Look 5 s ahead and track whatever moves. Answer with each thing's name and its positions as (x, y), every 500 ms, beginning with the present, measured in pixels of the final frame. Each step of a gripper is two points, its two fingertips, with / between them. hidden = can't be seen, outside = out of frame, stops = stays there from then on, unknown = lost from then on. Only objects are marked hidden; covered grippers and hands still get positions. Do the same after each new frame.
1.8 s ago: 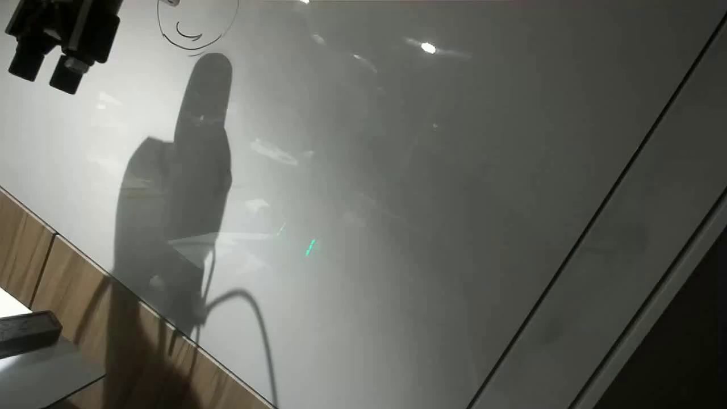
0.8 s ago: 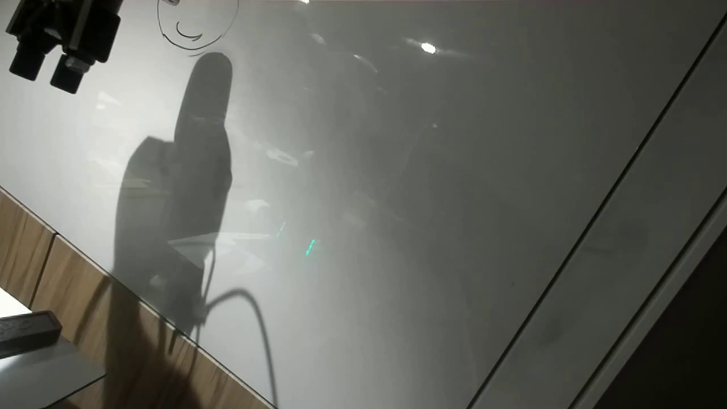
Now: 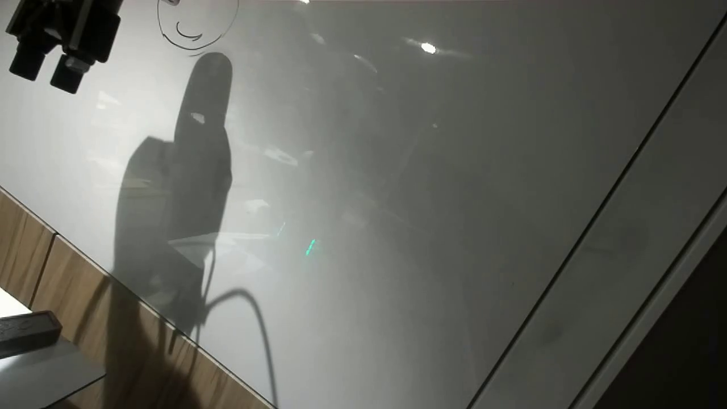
gripper: (63, 91)/(21, 78) (63, 91)/(21, 78) (63, 98)/(20, 84) (51, 136)/(8, 118) (46, 195)/(9, 171) (46, 248)/(17, 222) (38, 296)/(13, 266) (12, 326)/outside outside outside outside

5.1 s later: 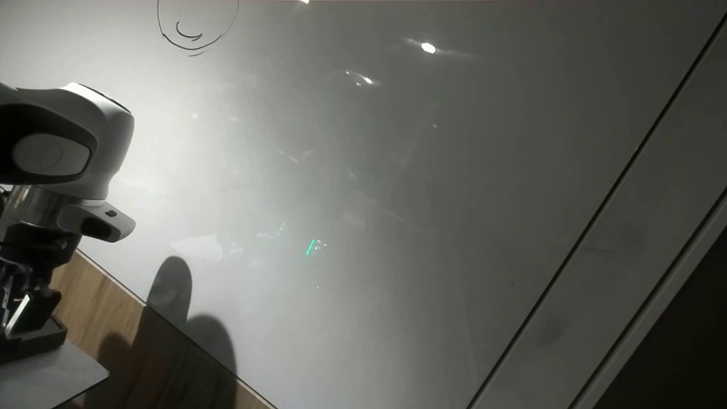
black whiteboard eraser: (19, 342) (18, 345) (33, 276) (49, 202) (69, 141) (89, 82) (111, 35) (144, 62) (152, 56) (162, 40) (172, 29)
gripper: (0, 354)/outside outside (1, 334)/outside (48, 215)/(28, 198) (84, 103)/(63, 88) (98, 42)/(78, 28) (118, 37)/(99, 24) (150, 65)/(132, 55) (152, 61)/(134, 51) (166, 39)/(149, 30) (173, 29)/(156, 20)

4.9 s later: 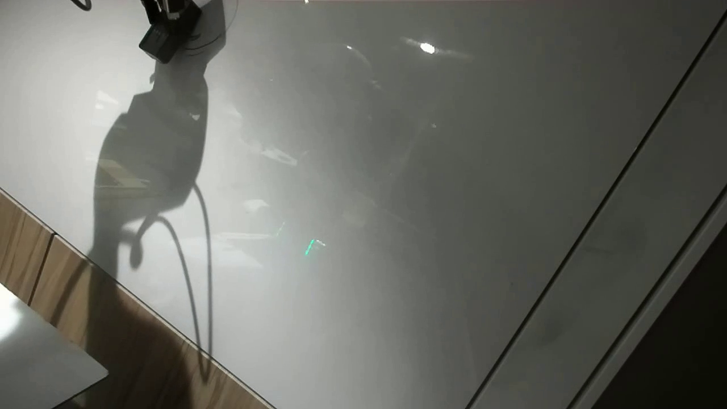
black whiteboard eraser: (170, 31) (176, 25) (164, 7) (157, 3) (153, 8) (149, 12) (158, 38) (169, 62) (183, 57) (197, 52) (212, 35)
gripper: (172, 31)/(155, 22) (177, 27)/(159, 18) outside outside outside (150, 12)/(132, 4) (163, 49)/(145, 44) (169, 64)/(152, 59) (180, 65)/(162, 61) (201, 57)/(184, 55) (219, 14)/(201, 13)

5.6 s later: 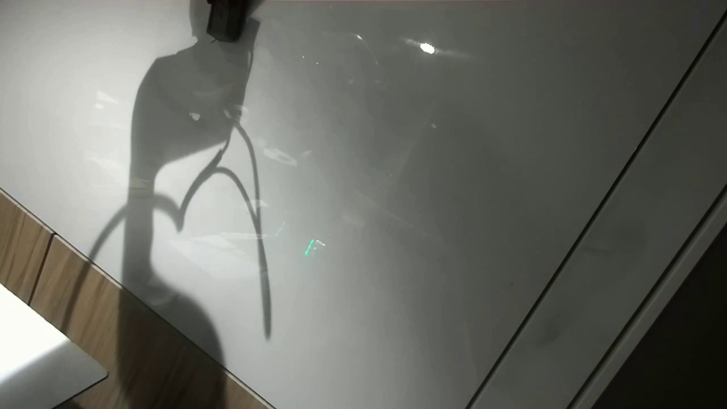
black whiteboard eraser: (229, 8) (221, 4) (214, 1) (216, 7) (216, 11) (216, 13) (216, 13) (216, 17) (216, 21) stops
gripper: (233, 3)/(215, 2) outside outside (221, 8)/(203, 6) (221, 11)/(202, 10) (221, 12)/(203, 10) (221, 12)/(203, 11) (220, 17)/(201, 15) stops

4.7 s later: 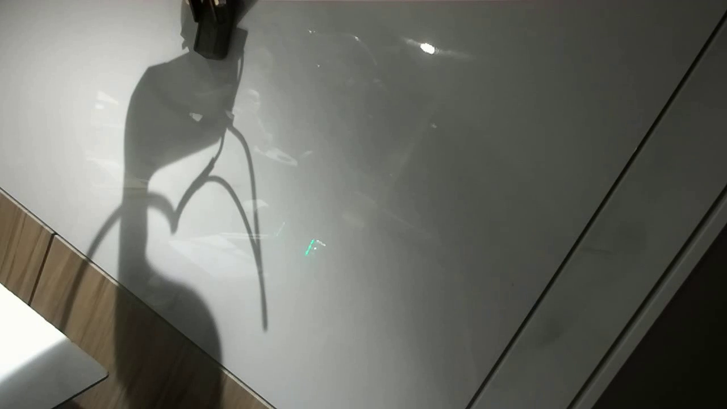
black whiteboard eraser: (216, 23) (215, 24) (213, 38) (213, 45) (215, 44) (211, 43) (163, 14) hidden hidden hidden hidden
gripper: (221, 22)/(202, 21) (221, 22)/(202, 21) (218, 39)/(198, 38) (219, 46)/(200, 45) (220, 43)/(201, 42) (217, 43)/(198, 42) outside outside outside outside outside

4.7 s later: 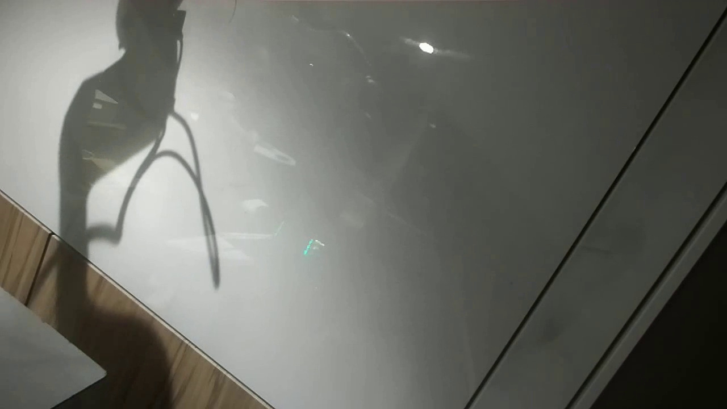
black whiteboard eraser: hidden hidden (168, 0) (173, 0) (201, 5) (231, 10) (236, 20) (225, 32) hidden hidden hidden
gripper: outside outside outside outside outside outside (268, 42)/(249, 43) (207, 2)/outside outside outside outside

